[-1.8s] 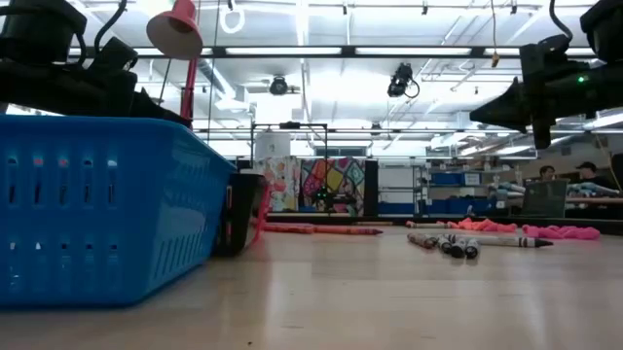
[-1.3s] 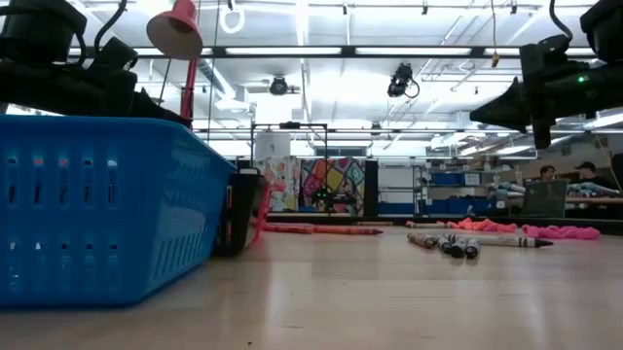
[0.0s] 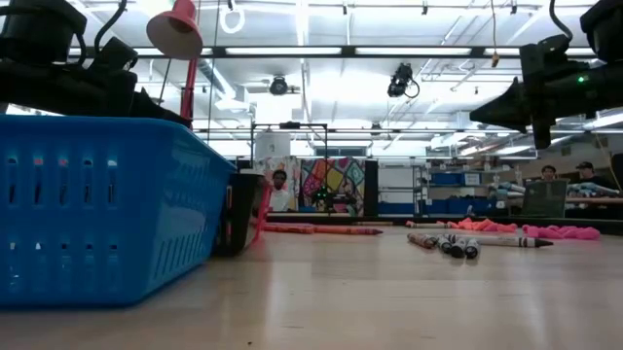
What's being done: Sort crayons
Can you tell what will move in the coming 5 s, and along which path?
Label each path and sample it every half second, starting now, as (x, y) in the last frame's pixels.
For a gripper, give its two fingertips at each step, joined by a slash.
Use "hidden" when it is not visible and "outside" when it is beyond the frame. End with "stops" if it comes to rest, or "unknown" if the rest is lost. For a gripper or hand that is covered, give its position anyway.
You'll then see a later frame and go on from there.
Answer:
robot's left gripper: (189, 124)/(189, 124) (189, 124)/(189, 124) (189, 124)/(189, 124) (189, 123)/(189, 123) (189, 123)/(189, 123) (189, 124)/(189, 123) (189, 123)/(189, 123) (189, 123)/(189, 123) (189, 123)/(189, 123) (191, 111)/(191, 110) (192, 98)/(192, 97)
robot's right gripper: (469, 118)/(470, 119) (469, 118)/(470, 119) (469, 118)/(470, 119) (469, 118)/(470, 119) (469, 118)/(470, 119) (469, 118)/(470, 119) (469, 118)/(470, 119) (469, 118)/(470, 119) (469, 118)/(470, 119) (468, 108)/(469, 109) (467, 92)/(467, 92)

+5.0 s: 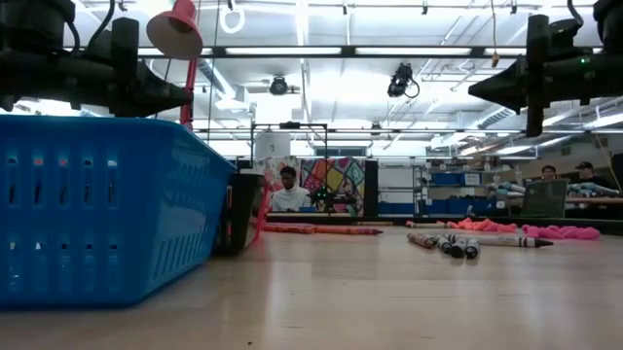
black crayon: (503, 241) (503, 241) (503, 241) (503, 241) (503, 241) (503, 241) (502, 240) (480, 225) (453, 207) (426, 189) (315, 140)
robot's left gripper: (192, 98)/(192, 97) (193, 86)/(193, 86) (208, 56)/(208, 55) (219, 69)/(219, 68) (222, 87)/(222, 81) stops
robot's right gripper: (467, 92)/(467, 92) (462, 82)/(462, 83) (428, 116)/(428, 116) (391, 159)/(391, 160) (421, 183)/(416, 184) (486, 221)/(476, 219) (491, 244)/(486, 240) (490, 244)/(489, 243) (483, 231)/(481, 230) (420, 189)/(419, 189) (300, 133)/(300, 134)

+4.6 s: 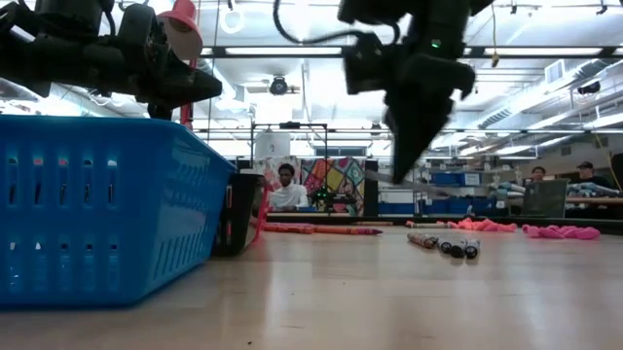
black crayon: (409, 185) (291, 128) (244, 123) (212, 120) (208, 120) hidden hidden hidden hidden hidden hidden
robot's right gripper: (397, 181)/(396, 181) (284, 122)/(284, 123) (223, 73)/(223, 74) (199, 98)/(199, 100) (202, 149)/(203, 152) (211, 179)/(212, 181) (217, 156)/(218, 163) (278, 142)/(281, 143) (322, 182)/(323, 180) (373, 209)/(370, 204) (371, 217)/(372, 212)

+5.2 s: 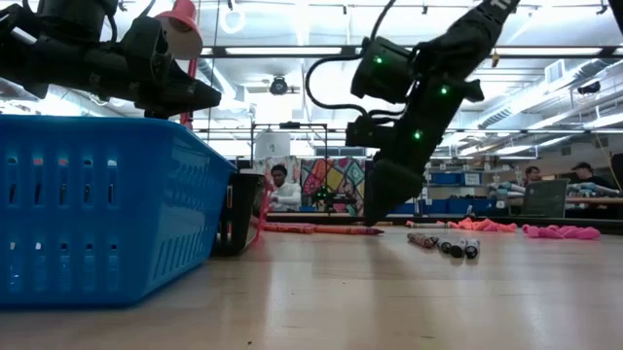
pinkish-red crayon: (349, 230) (349, 230) (349, 230) (345, 223) (298, 165) (241, 107) (214, 78) hidden hidden hidden hidden
red-orange crayon: (290, 228) (290, 228) (294, 229) (299, 230) (299, 230) (299, 230) (299, 230) (299, 230) (302, 230) (308, 230) (313, 230)
robot's left gripper: (220, 100)/(221, 95) (220, 100)/(221, 95) (220, 100)/(221, 95) (220, 100)/(221, 95) (220, 103)/(220, 98) (220, 102)/(221, 97) (222, 83)/(223, 78) (222, 87)/(223, 82) (222, 91)/(223, 86) (221, 101)/(222, 96) (221, 102)/(222, 97)
robot's right gripper: (367, 225)/(369, 221) (375, 237)/(377, 233) (377, 235)/(377, 234) (364, 223)/(365, 222) (320, 165)/(321, 165) (262, 109)/(263, 110) (231, 106)/(232, 107) (219, 175)/(220, 176) (220, 187)/(224, 189) (277, 170)/(280, 170) (323, 218)/(327, 215)

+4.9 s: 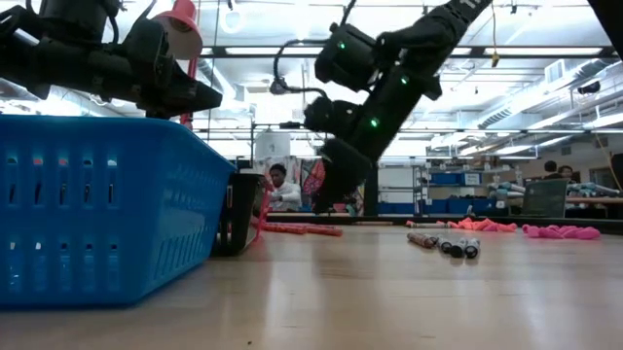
red-orange crayon: (312, 230) (317, 230) (322, 230) (331, 229) (319, 202) (273, 162) (243, 136) hidden hidden hidden hidden
robot's left gripper: (221, 101)/(222, 97) (221, 102)/(222, 98) (221, 102)/(222, 98) (221, 102)/(222, 98) (221, 102)/(222, 98) (221, 102)/(222, 98) (222, 99)/(222, 94) (220, 67)/(220, 63) (208, 60)/(207, 55) (208, 68)/(207, 63) (208, 72)/(207, 67)
robot's right gripper: (317, 213)/(320, 210) (328, 228)/(333, 225) (337, 236)/(341, 233) (343, 235)/(344, 235) (332, 199)/(333, 198) (287, 168)/(288, 167) (255, 139)/(255, 138) (234, 140)/(235, 139) (220, 192)/(221, 191) (235, 180)/(239, 177) (291, 188)/(293, 185)

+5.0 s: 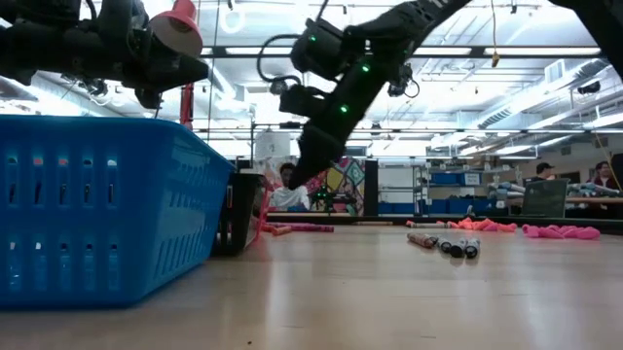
orange crayon: (282, 230) (282, 230) (299, 230) (311, 231) (322, 232) (334, 232) (339, 231) stops
robot's right gripper: (291, 188)/(293, 185) (284, 208)/(285, 206) (280, 227)/(282, 224) (305, 228)/(305, 225) (329, 214)/(324, 211) (342, 233)/(334, 229) (348, 234)/(348, 234) (344, 213)/(344, 213) (343, 217)/(342, 214) (342, 220)/(341, 218) (351, 233)/(351, 231)

